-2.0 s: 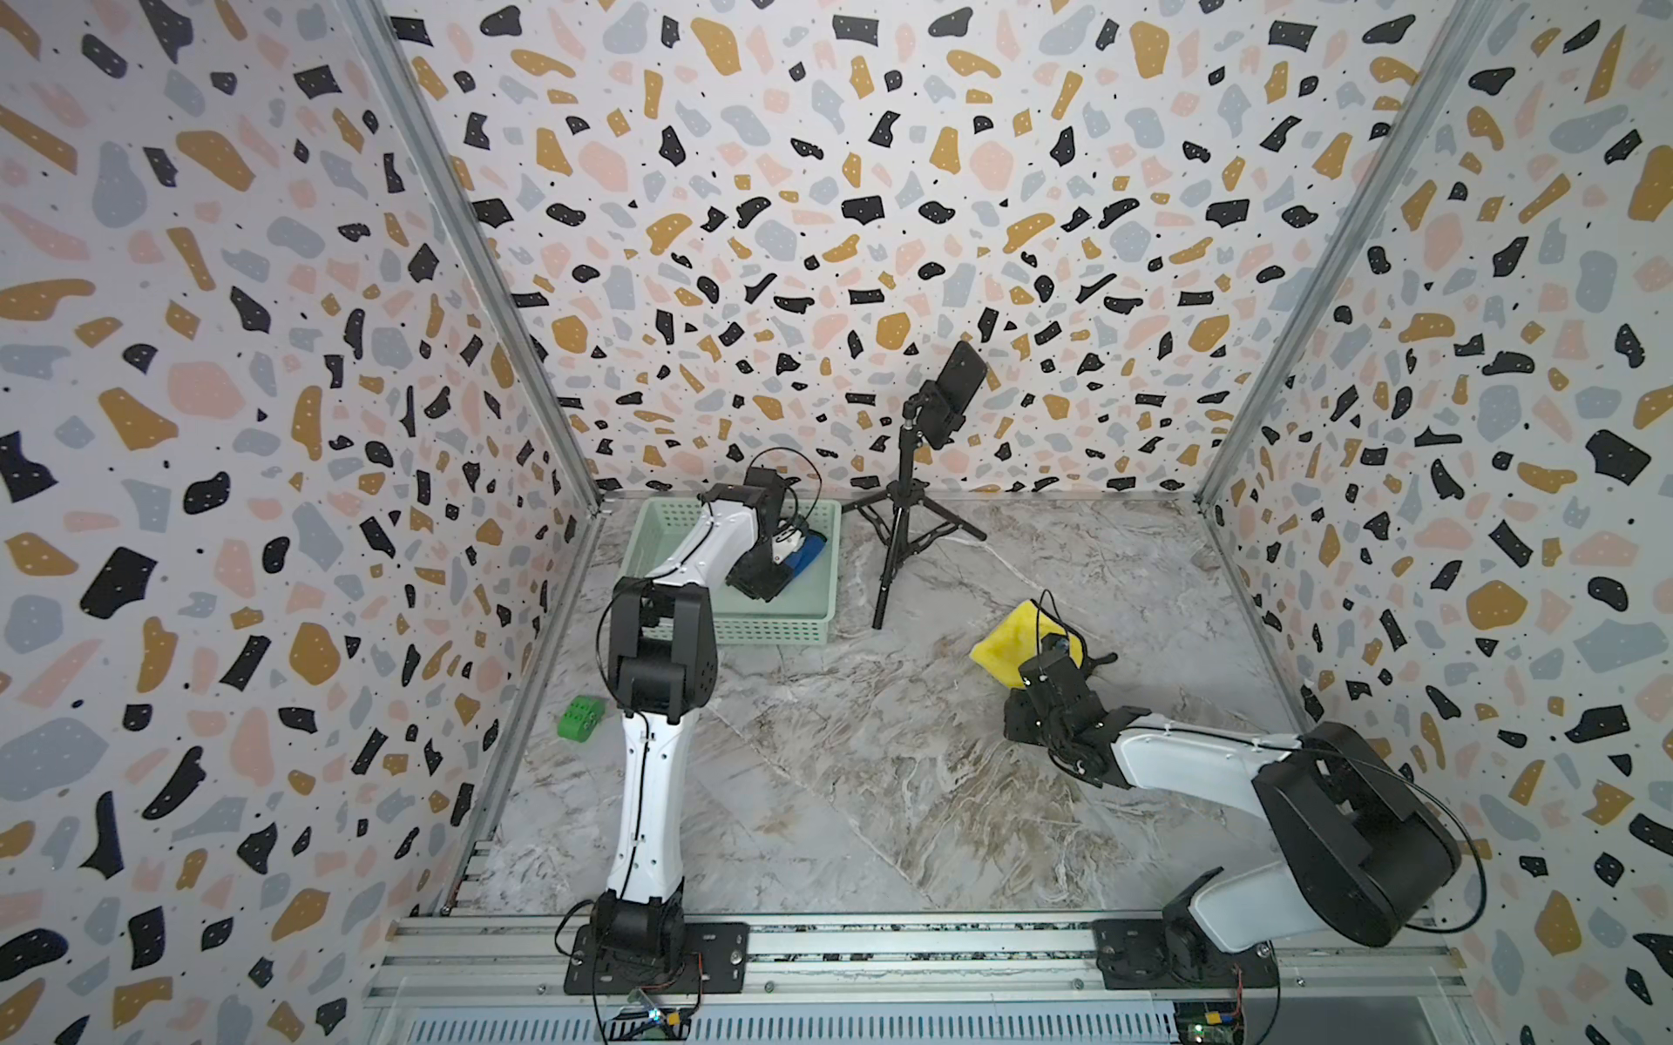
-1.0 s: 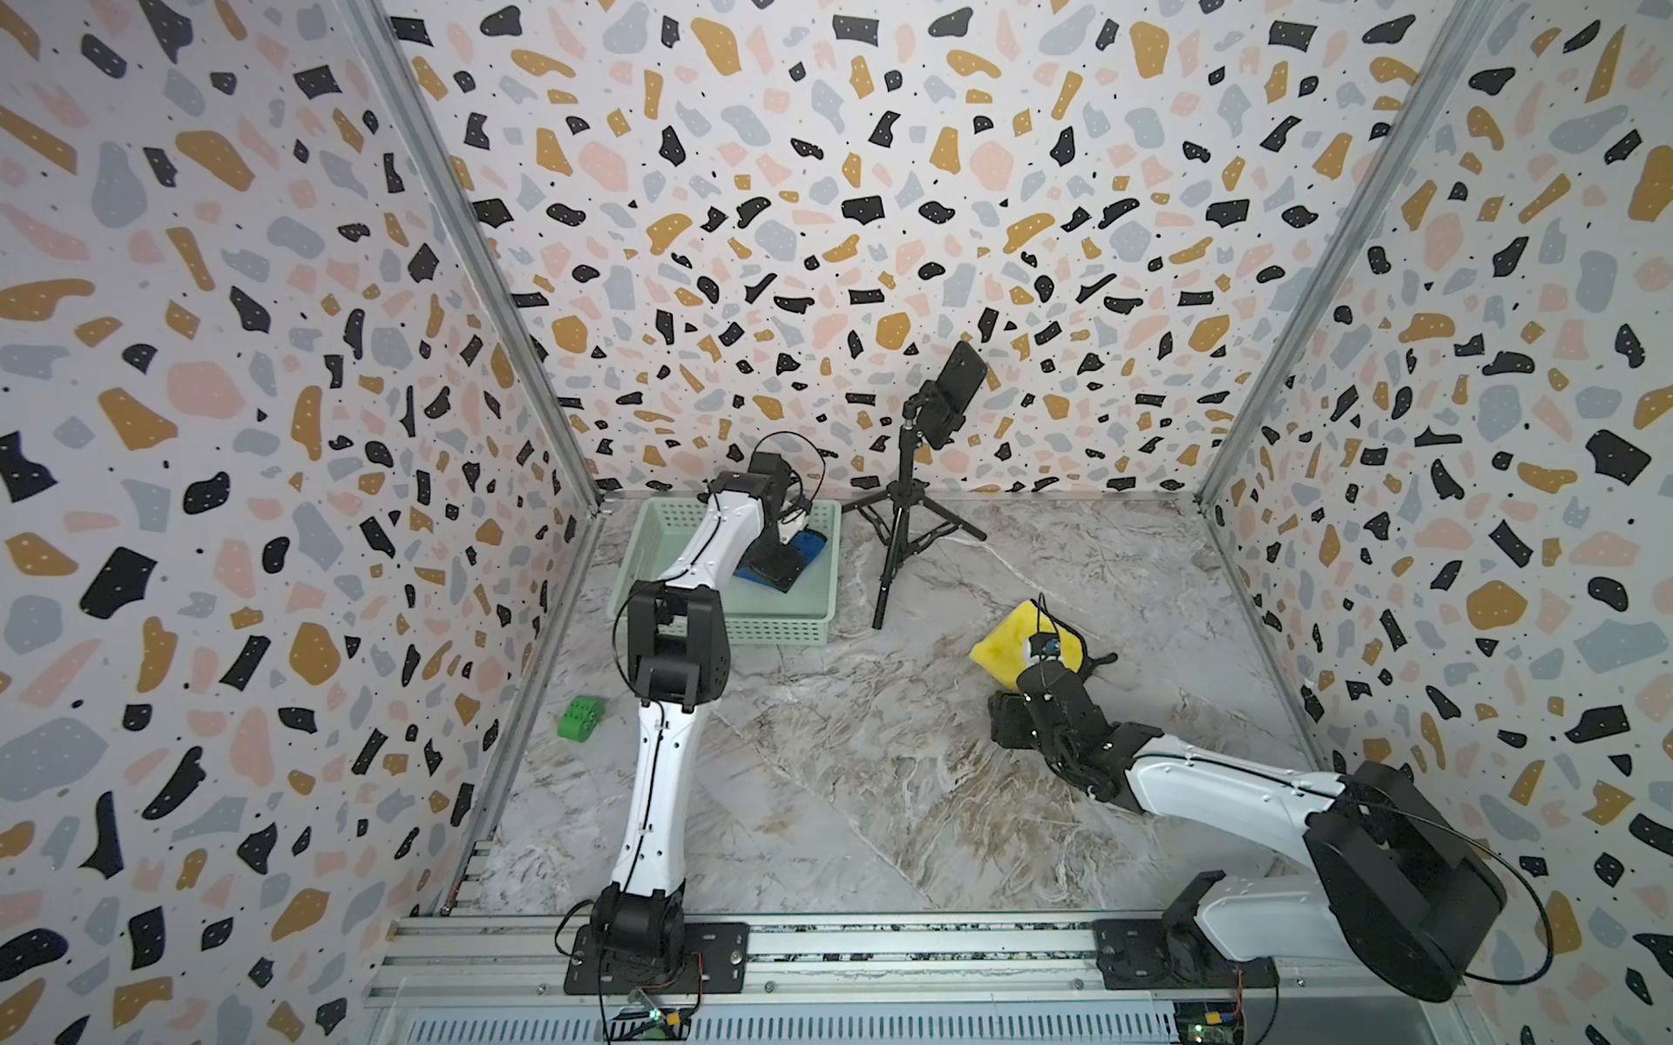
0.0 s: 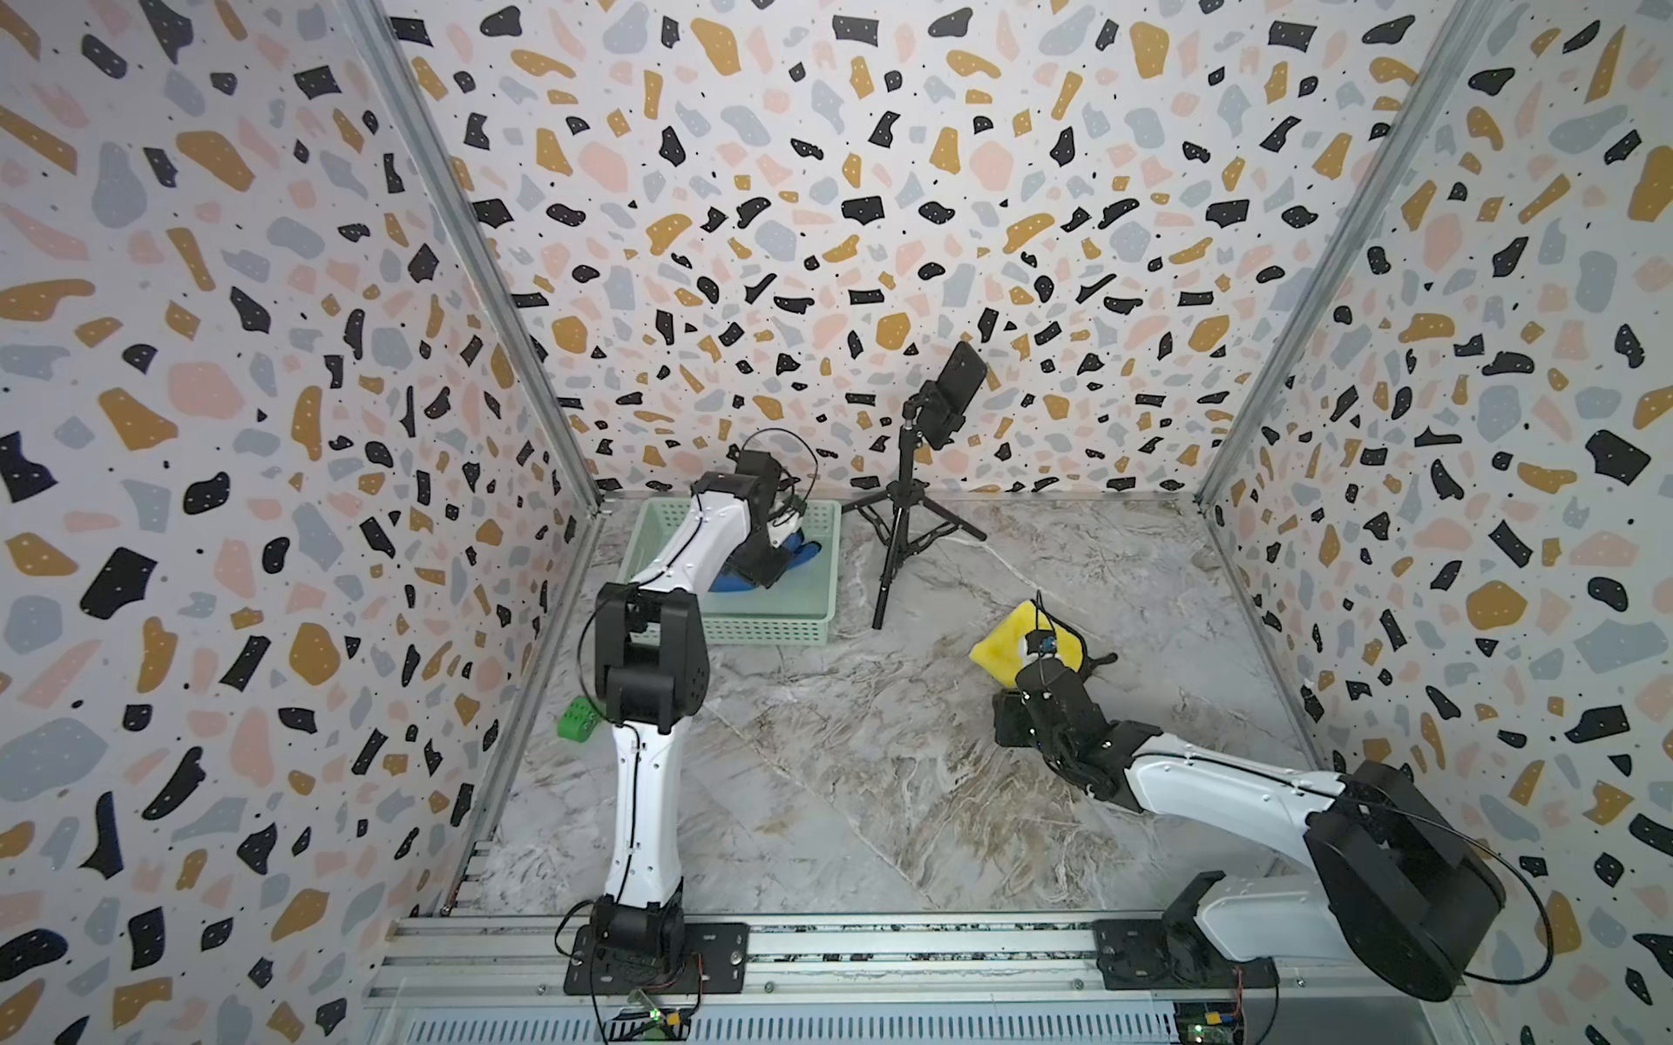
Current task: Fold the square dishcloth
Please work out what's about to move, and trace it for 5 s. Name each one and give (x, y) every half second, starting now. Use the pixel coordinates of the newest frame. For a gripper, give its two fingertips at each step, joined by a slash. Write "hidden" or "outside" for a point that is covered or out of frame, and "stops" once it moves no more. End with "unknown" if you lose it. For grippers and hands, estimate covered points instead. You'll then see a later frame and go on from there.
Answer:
blue and grey dishcloth: (763, 562) (789, 630) (810, 698) (810, 764) (810, 821) (811, 834) (813, 836) (860, 785) (896, 763) (860, 725) (890, 707)
robot's left gripper: (762, 576)/(764, 577) (745, 557)/(746, 559) (761, 701)/(763, 704) (770, 744)/(771, 747) (768, 778)/(768, 781) (771, 779)/(771, 783) (770, 786)/(770, 790) (774, 726)/(787, 781) (773, 710)/(797, 766) (814, 743)/(831, 803) (845, 739)/(852, 792)
robot's right gripper: (994, 699)/(1014, 700) (960, 696)/(994, 689) (884, 761)/(911, 719) (839, 847)/(849, 790) (846, 823)/(862, 767) (832, 876)/(840, 817) (857, 798)/(857, 797) (901, 735)/(901, 734) (883, 670)/(884, 669) (900, 619)/(901, 619) (994, 671)/(995, 670)

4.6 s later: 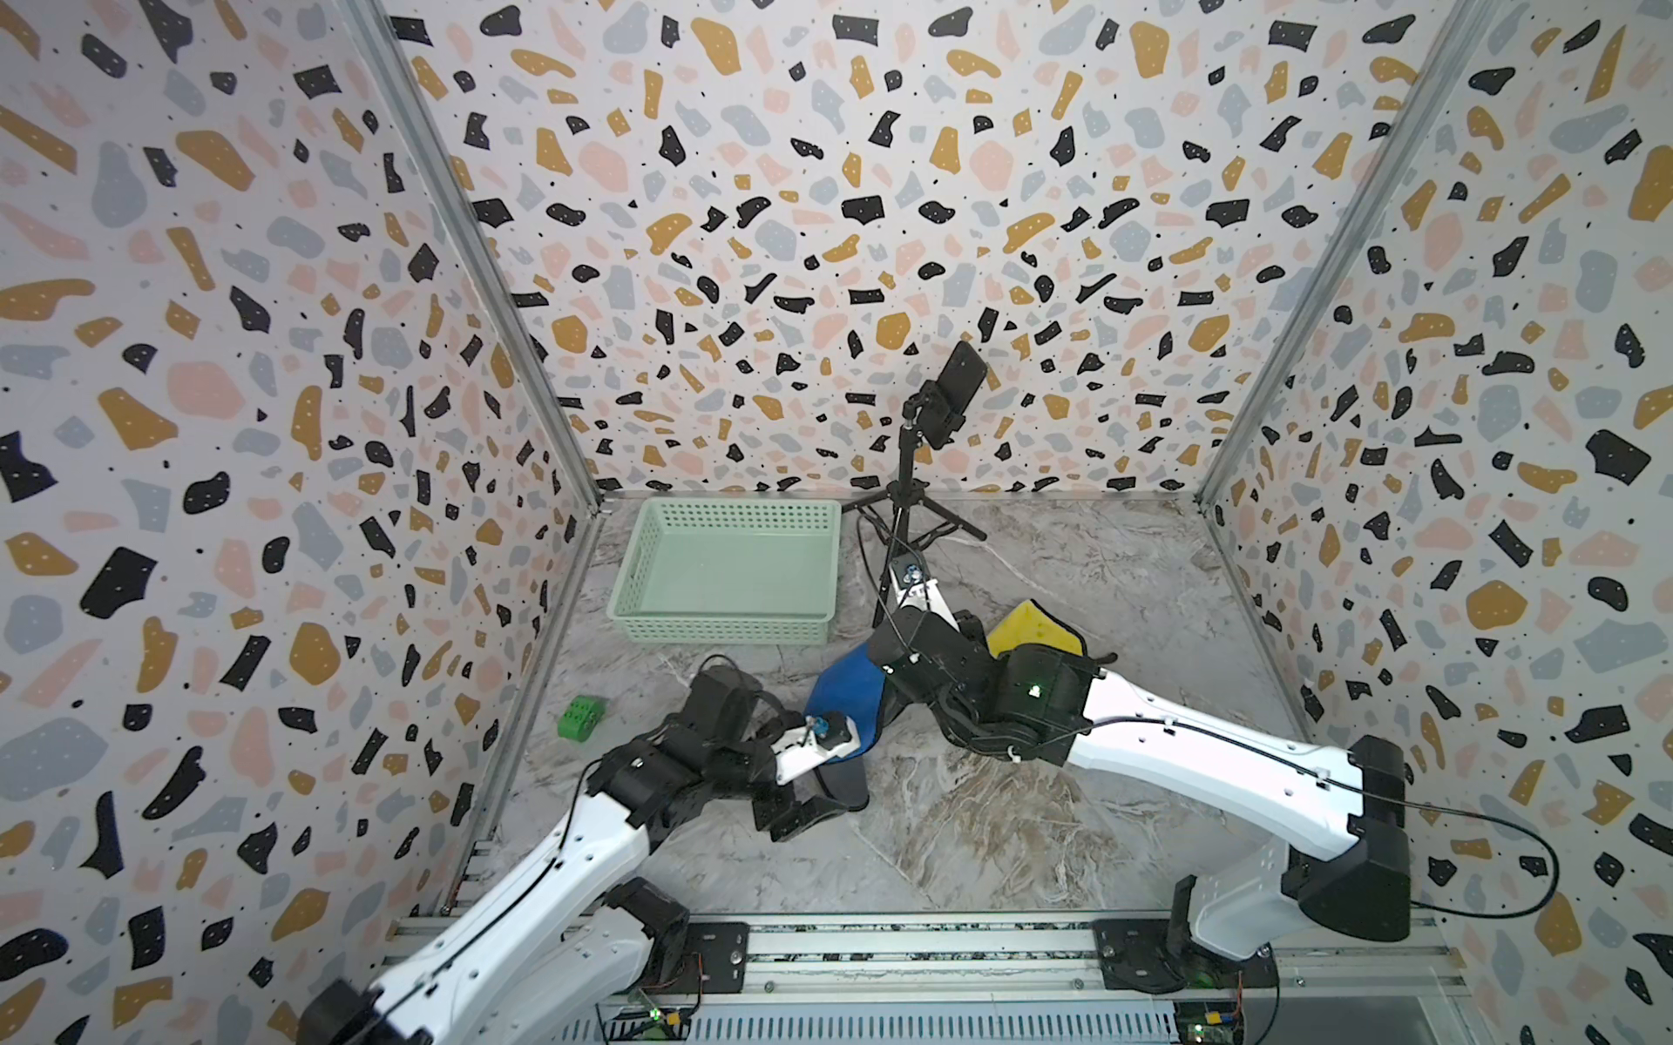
blue and grey dishcloth: (850, 716) (898, 705) (923, 703) (933, 700) (933, 711) (915, 721) (897, 826) (873, 792) (873, 773) stops
robot's left gripper: (829, 747)/(844, 807) (852, 726)/(860, 778) (886, 714)/(891, 767) (903, 702)/(906, 736) (894, 717)/(894, 718) (858, 729)/(858, 730) (827, 818)/(827, 819) (806, 746)/(812, 773) (797, 732)/(800, 759) (800, 742)/(795, 776) (801, 731)/(801, 732)
robot's right gripper: (917, 623)/(918, 623) (999, 675)/(1000, 674) (1010, 686)/(1011, 685) (1012, 696)/(1013, 696) (1016, 697)/(1016, 696) (1022, 676)/(1023, 676) (1001, 726)/(1002, 726) (960, 700)/(960, 700) (949, 669)/(975, 663) (928, 793)/(933, 791) (933, 803)/(933, 802)

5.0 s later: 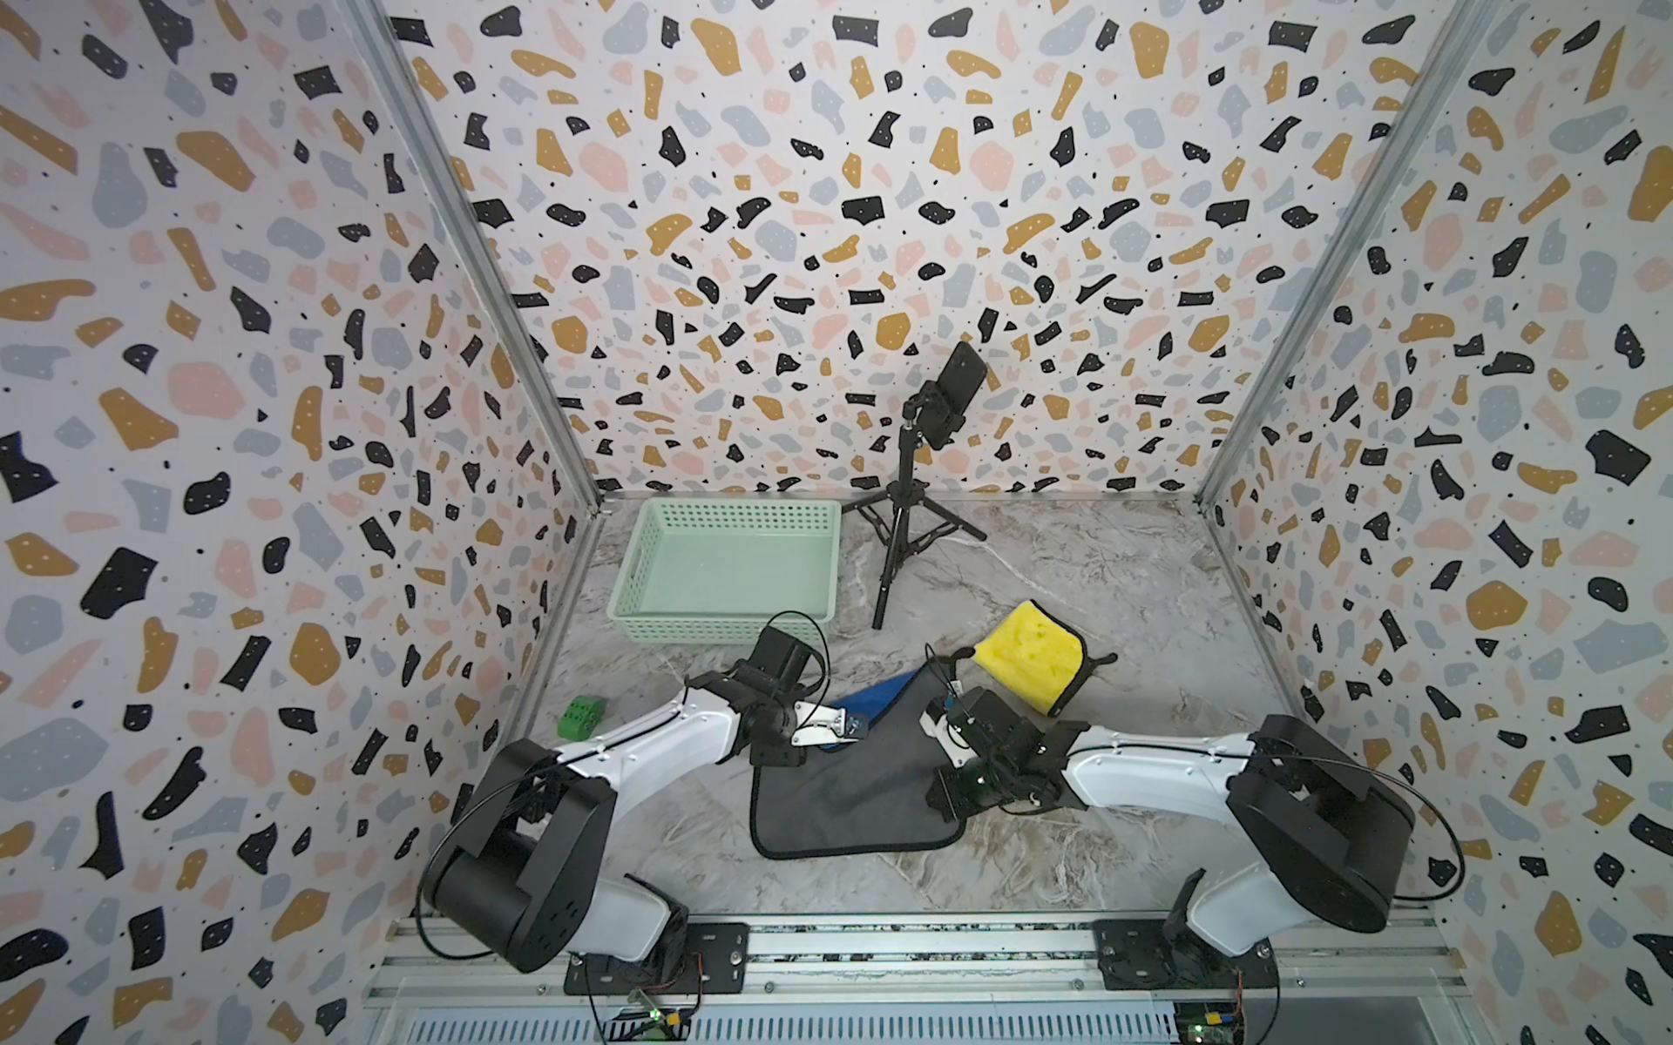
robot's left gripper: (801, 731)/(801, 733) (788, 683)/(793, 705) (771, 661)/(790, 702) (799, 670)/(812, 697) (786, 660)/(798, 689) (793, 697)/(804, 735) (793, 795)/(792, 832) (776, 798)/(772, 841) (778, 814)/(770, 855) (783, 850)/(772, 879) (785, 844)/(780, 858)
robot's right gripper: (933, 803)/(933, 802) (959, 831)/(960, 831) (963, 853)/(966, 852) (948, 810)/(951, 809) (949, 825)/(954, 824) (933, 704)/(934, 704) (954, 714)/(954, 714) (953, 700)/(957, 700) (944, 756)/(1002, 717) (976, 824)/(1013, 786) (955, 879)/(976, 834)

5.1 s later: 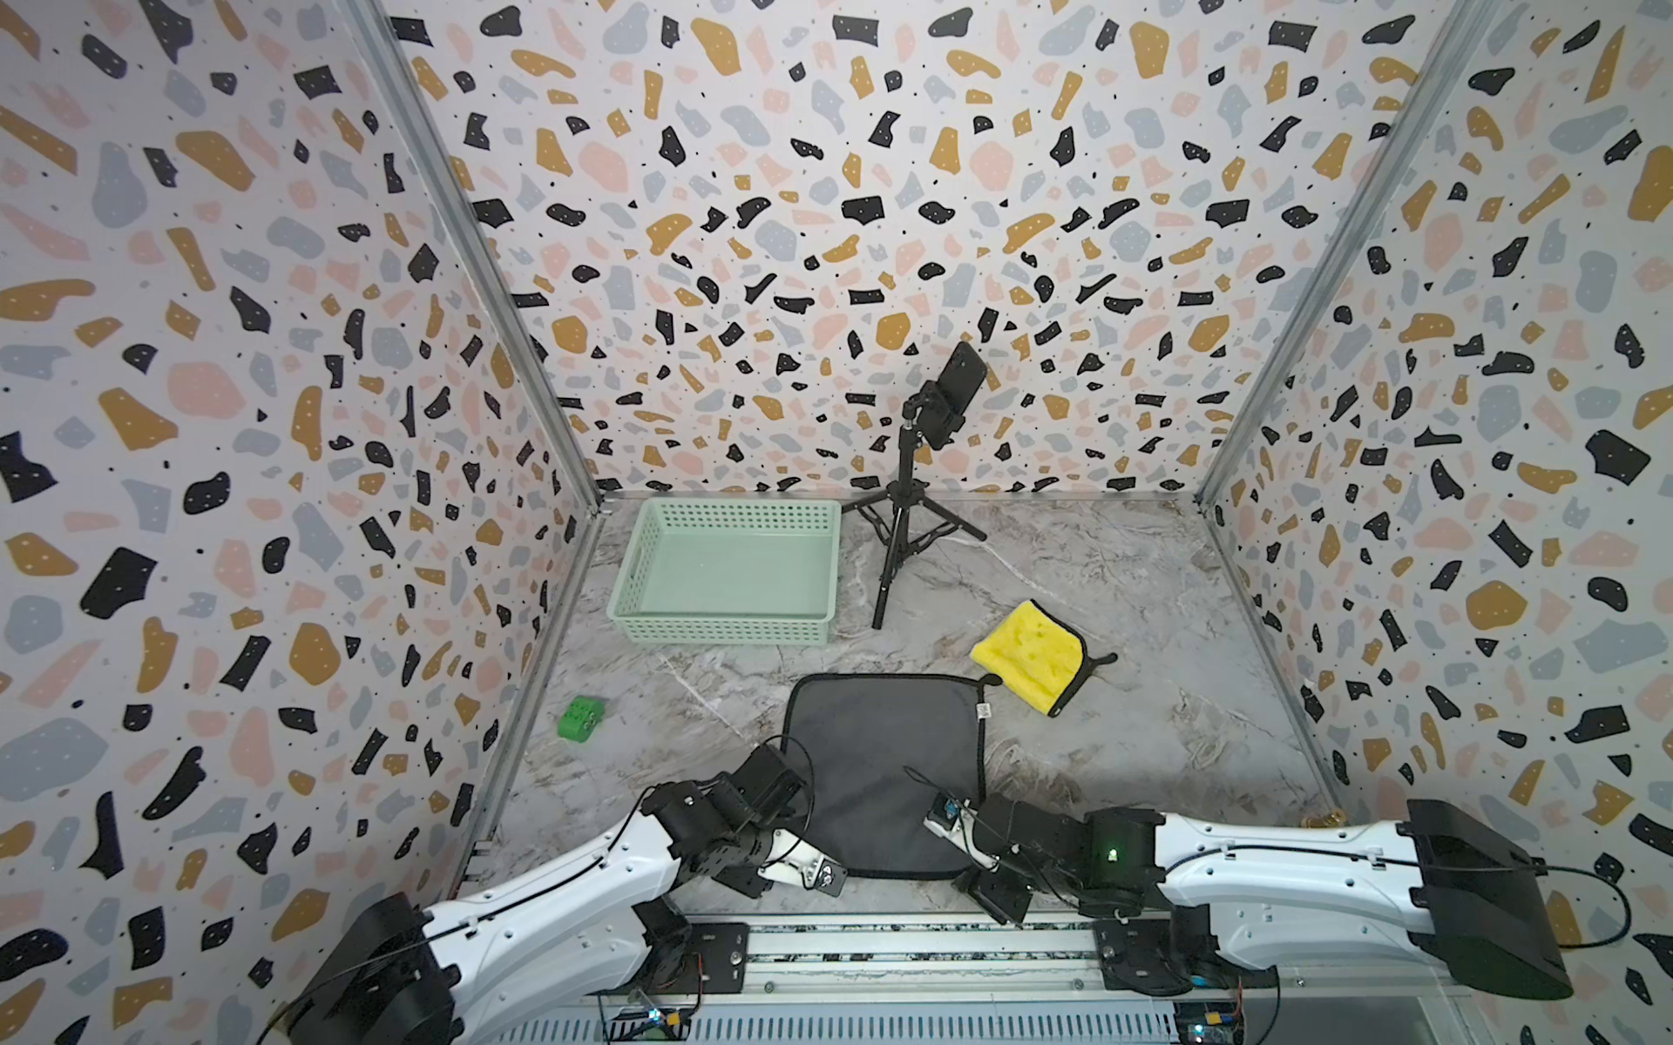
blue and grey dishcloth: (884, 776) (878, 779) (876, 776) (865, 788) (862, 792) (857, 780) (854, 771) (850, 754) stops
robot's left gripper: (785, 845)/(780, 856) (780, 847)/(779, 850) (779, 842)/(779, 843) (760, 844)/(759, 846) (759, 830)/(758, 832) (770, 778)/(770, 779) (773, 740)/(773, 741) (771, 703)/(776, 722) (761, 656)/(777, 696) (766, 695)/(776, 717) (752, 650)/(775, 688)
robot's right gripper: (955, 886)/(976, 841) (961, 890)/(973, 861) (963, 868)/(963, 867) (972, 878)/(972, 877) (949, 857)/(950, 856) (945, 806)/(946, 806) (939, 770)/(939, 770) (935, 738)/(950, 729) (925, 722)/(934, 717) (923, 762)/(925, 761) (926, 737)/(927, 736)

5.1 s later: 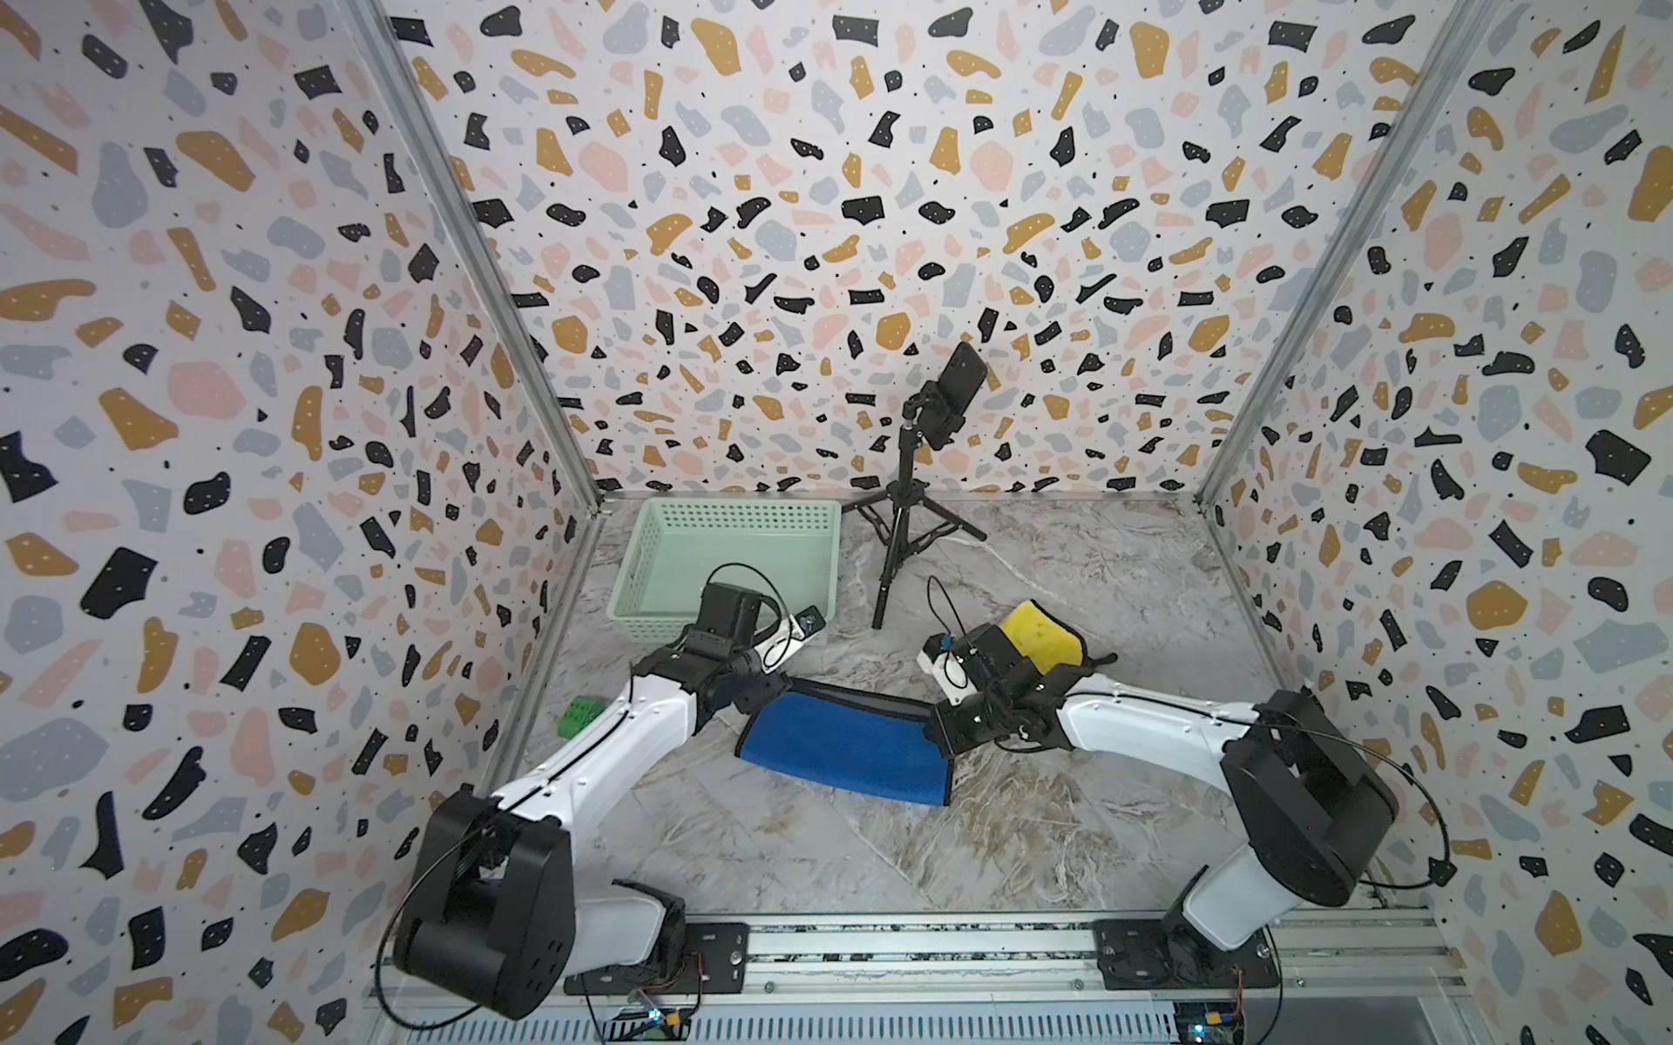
blue and grey dishcloth: (844, 742) (848, 745) (860, 751) (876, 762) (883, 762) (888, 758) (900, 757) stops
robot's left gripper: (754, 640)/(778, 678) (758, 719)/(768, 745) (748, 730)/(756, 759) (799, 668)/(804, 700) (821, 615)/(836, 657) (826, 765)/(828, 802) (888, 840)/(877, 875) (891, 849)/(880, 879) (905, 825)/(892, 868) (912, 827)/(908, 841) (891, 847)/(890, 848)
robot's right gripper: (925, 734)/(926, 734) (932, 744)/(933, 744) (936, 757)/(936, 757) (938, 865)/(939, 864) (917, 760)/(918, 760) (885, 697)/(885, 697) (915, 707)/(915, 707) (918, 706)/(918, 706) (923, 706)/(923, 706) (924, 706)/(924, 706) (932, 717)/(933, 717)

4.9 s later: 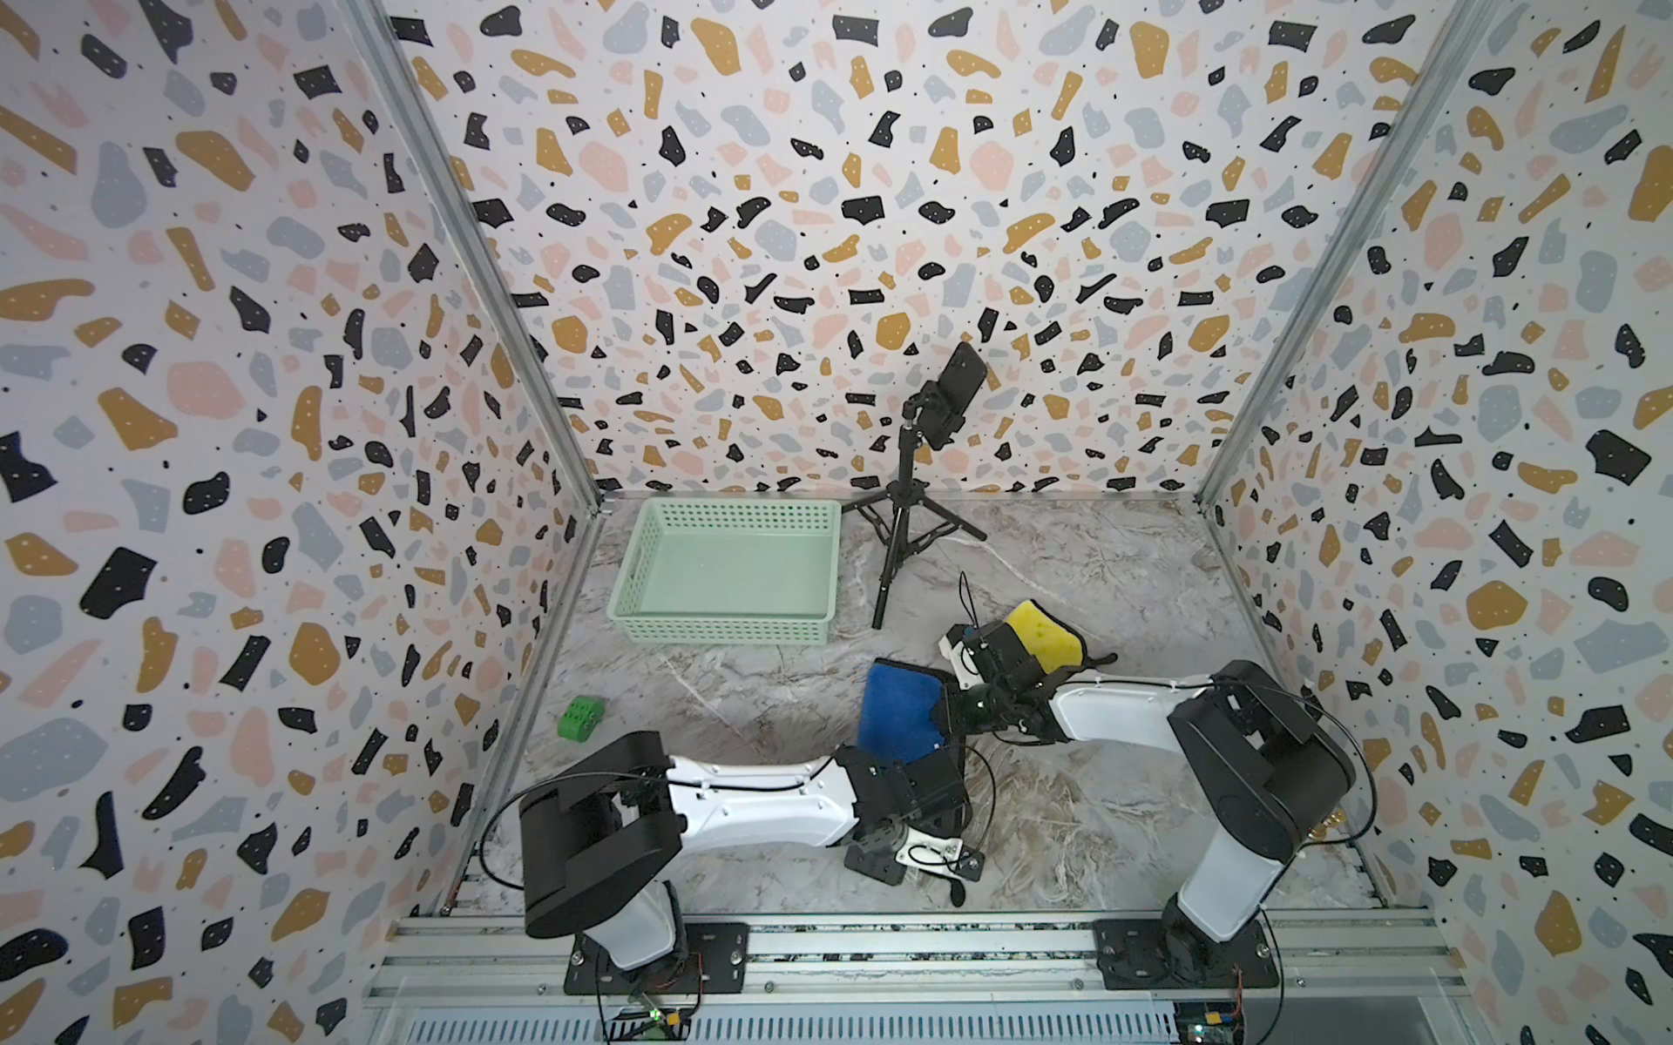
blue and grey dishcloth: (904, 758) (889, 784) (880, 792) (876, 797) (871, 789) (870, 769) (868, 763) (868, 763) (868, 760) (870, 765) (878, 789)
robot's left gripper: (896, 844)/(896, 845) (871, 858)/(871, 859) (842, 877)/(841, 878) (845, 844)/(845, 845) (868, 786)/(867, 787) (871, 748)/(869, 753) (885, 682)/(872, 730) (853, 703)/(842, 750) (853, 704)/(853, 710) (866, 736)/(866, 737) (888, 744)/(888, 744)
robot's right gripper: (932, 714)/(933, 714) (890, 762)/(891, 762) (879, 808)/(879, 808) (872, 801)/(873, 801) (902, 755)/(902, 755) (916, 755)/(916, 755) (916, 751)/(916, 751) (931, 742)/(932, 742) stops

